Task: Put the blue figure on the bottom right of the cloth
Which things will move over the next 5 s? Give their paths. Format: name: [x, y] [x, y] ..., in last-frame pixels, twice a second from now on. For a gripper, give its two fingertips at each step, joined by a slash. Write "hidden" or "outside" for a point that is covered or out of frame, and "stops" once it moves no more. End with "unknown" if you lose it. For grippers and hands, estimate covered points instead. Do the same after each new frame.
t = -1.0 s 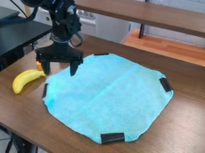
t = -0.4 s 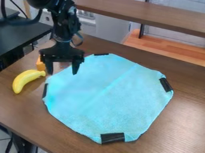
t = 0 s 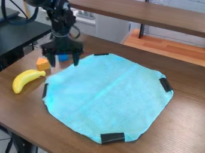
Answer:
blue cube: [63, 55] [63, 55] [63, 55] [63, 55] [63, 55] [60, 55] [67, 58] [81, 64] [99, 89] [111, 103] [112, 111]
black gripper: [53, 67]/[76, 66] [55, 61]/[76, 60] [53, 57]/[73, 56] [51, 56]/[70, 55] [51, 58]/[69, 56] [54, 58]/[67, 56] [61, 61]/[74, 60] [73, 67]/[88, 66] [90, 91]/[106, 93] [103, 104]/[119, 108] [104, 112]/[120, 117]

